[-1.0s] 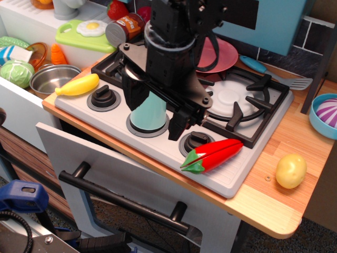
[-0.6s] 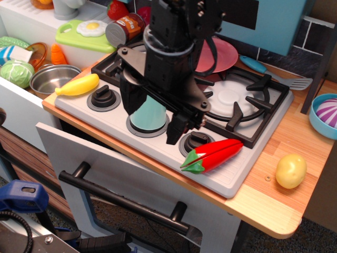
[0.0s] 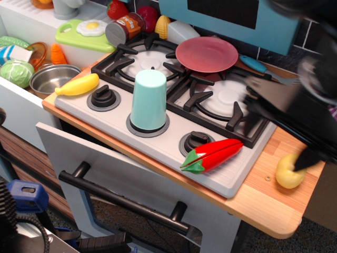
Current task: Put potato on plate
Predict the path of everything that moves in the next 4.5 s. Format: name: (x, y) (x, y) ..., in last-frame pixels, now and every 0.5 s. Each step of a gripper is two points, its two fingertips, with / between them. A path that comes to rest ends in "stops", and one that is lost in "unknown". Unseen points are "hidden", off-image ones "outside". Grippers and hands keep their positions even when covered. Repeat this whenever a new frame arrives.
yellow toy potato: (291, 171) (291, 171) (291, 171) (291, 171) (289, 170) (278, 130) (267, 90) (241, 57) (215, 44) (195, 39)
black robot gripper: (246, 133)/(295, 170) (286, 141)/(331, 169) (285, 158)/(331, 184) (265, 167)/(308, 192) (261, 169)/(302, 190) (252, 131)/(290, 150) (243, 93)/(278, 109) (221, 59)/(247, 77) (202, 46)/(221, 62) (182, 40)/(199, 56)

